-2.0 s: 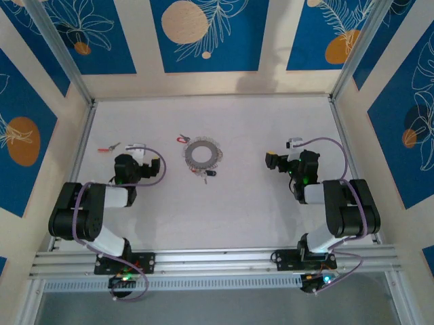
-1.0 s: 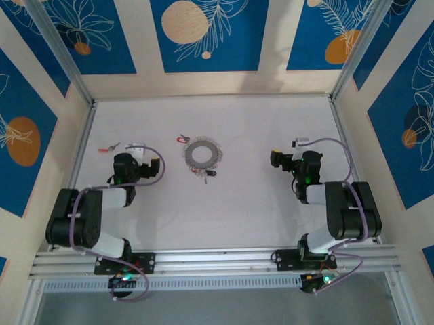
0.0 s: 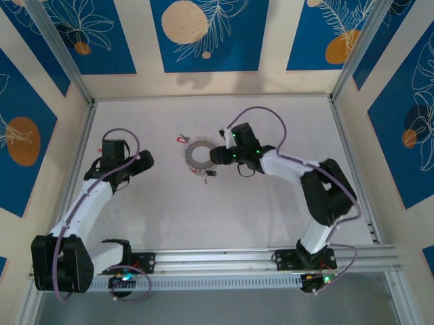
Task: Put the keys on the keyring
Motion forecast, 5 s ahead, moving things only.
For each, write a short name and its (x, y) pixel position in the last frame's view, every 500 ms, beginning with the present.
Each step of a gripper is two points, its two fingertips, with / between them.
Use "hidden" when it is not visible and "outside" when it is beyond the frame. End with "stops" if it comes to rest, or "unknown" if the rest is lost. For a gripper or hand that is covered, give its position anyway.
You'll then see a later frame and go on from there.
metal keyring disc with tags: (202, 154) (202, 154) (211, 165) (226, 182) (229, 184) stops
key with red tag: (109, 148) (109, 148) (109, 148) hidden (110, 150) (111, 154) (112, 157) stops
robot's left gripper: (126, 169)/(147, 159) (136, 174)/(155, 163) (139, 175)/(158, 163) (139, 147)/(158, 136) (110, 145)/(127, 130) (114, 149)/(130, 135) (138, 162)/(157, 152) (144, 160)/(166, 152) (112, 150)/(132, 140) (111, 158)/(130, 147) (120, 157)/(126, 153)
robot's right gripper: (212, 155)/(221, 152) (186, 153)/(197, 151) (194, 169)/(205, 168) (214, 191)/(226, 188) (217, 182)/(231, 176) (219, 182)/(235, 175) (221, 176)/(237, 171) (229, 172)/(245, 171) (237, 166)/(254, 166) (231, 165)/(247, 164) (225, 163)/(242, 162)

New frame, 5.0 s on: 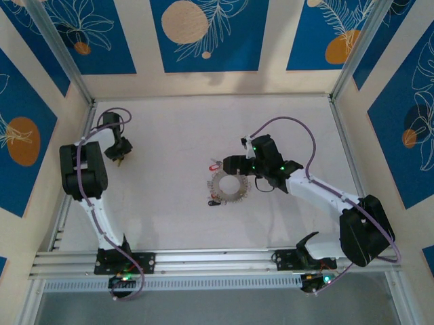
key with red tag: (115, 158) hidden (184, 199) (184, 201) stops
robot's left gripper: (120, 157)/(127, 153) (148, 162)/(152, 160) (181, 192)/(187, 192) (174, 172)/(186, 173) (176, 178)/(187, 180) (178, 176)/(189, 179) (177, 176)/(189, 178) (176, 175)/(187, 177) (175, 175)/(187, 178) (174, 177)/(186, 179) (178, 176)/(190, 179)
robot's right gripper: (225, 163)/(242, 162) (223, 162)/(239, 161) (235, 170)/(251, 170) (245, 178)/(255, 180) (244, 183)/(251, 184) (239, 202)/(247, 202) (224, 195)/(233, 195) (225, 190)/(236, 190) (229, 202)/(239, 201) (231, 208)/(237, 206) (238, 204)/(245, 202)

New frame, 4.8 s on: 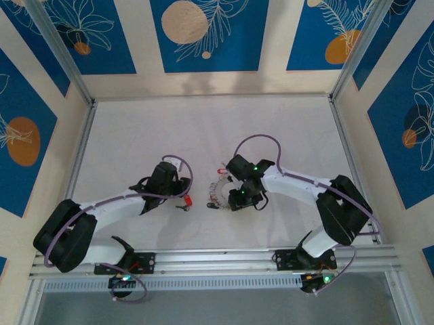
metal keyring disc with tags: (231, 192) (231, 192) (231, 189) (233, 186) (233, 186) (234, 185) (236, 184) (230, 184) (221, 184) (216, 184) (215, 183)
robot's left gripper: (175, 179)/(187, 181) (189, 176)/(199, 182) (223, 195)/(226, 207) (241, 194)/(242, 204) (244, 194)/(244, 202) (244, 195)/(244, 200) (245, 198)/(245, 198) (230, 205)/(230, 205) (216, 197)/(216, 197) stops
robot's right gripper: (235, 207)/(243, 204) (242, 208)/(247, 206) (244, 202)/(247, 202) (252, 196)/(253, 196) (254, 192)/(259, 193) (253, 192)/(258, 193) (254, 194)/(259, 195) (238, 198)/(244, 196) (224, 215)/(227, 207) (221, 206)/(224, 201) (223, 203)/(224, 198)

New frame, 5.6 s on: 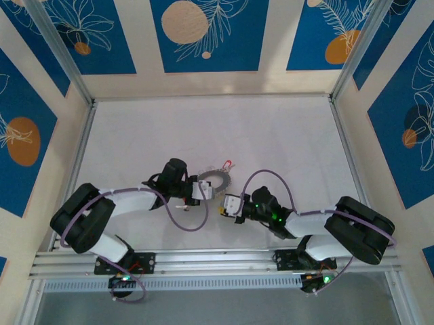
metal keyring disc with tags: (214, 182) (216, 181) (218, 179) (220, 179) (219, 178) (220, 179) (222, 180) (223, 181) stops
robot's left gripper: (214, 192)/(214, 192) (216, 187)/(216, 187) (219, 183)/(219, 183) (222, 180)/(222, 180) (223, 182)/(223, 182) stops
robot's right gripper: (219, 206)/(220, 199) (226, 195)/(228, 187) (230, 185)/(231, 181) (229, 185)/(231, 180) (229, 183)/(230, 179) (231, 183)/(232, 179) (231, 186)/(232, 180) (231, 185)/(233, 179) (231, 184)/(232, 177) (236, 186)/(238, 179) (234, 190)/(235, 185)

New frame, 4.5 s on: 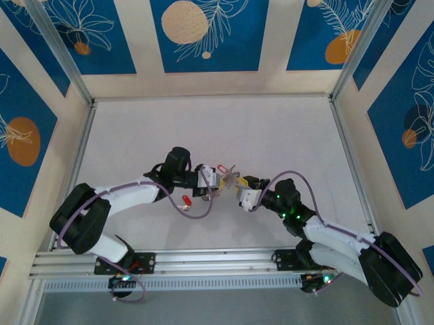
metal keyring disc with tags: (224, 183) (224, 183) (225, 183) (225, 183) (227, 184) (229, 184) (230, 182) (230, 179) (231, 177) stops

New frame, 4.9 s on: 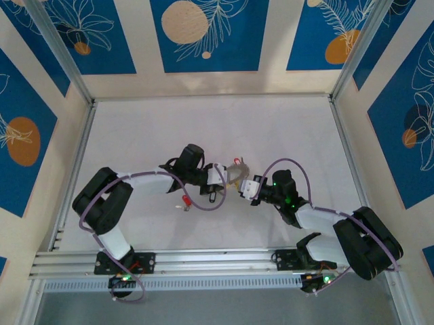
robot's right gripper: (236, 183)/(236, 183) (236, 187)/(238, 181) (234, 189)/(235, 183) (234, 179)/(235, 177) (238, 177)/(238, 177) (242, 180)/(242, 180) (242, 177)/(242, 177) (242, 177)/(243, 177) (239, 183)/(240, 181) (238, 179)/(240, 176) (240, 180)/(242, 174)

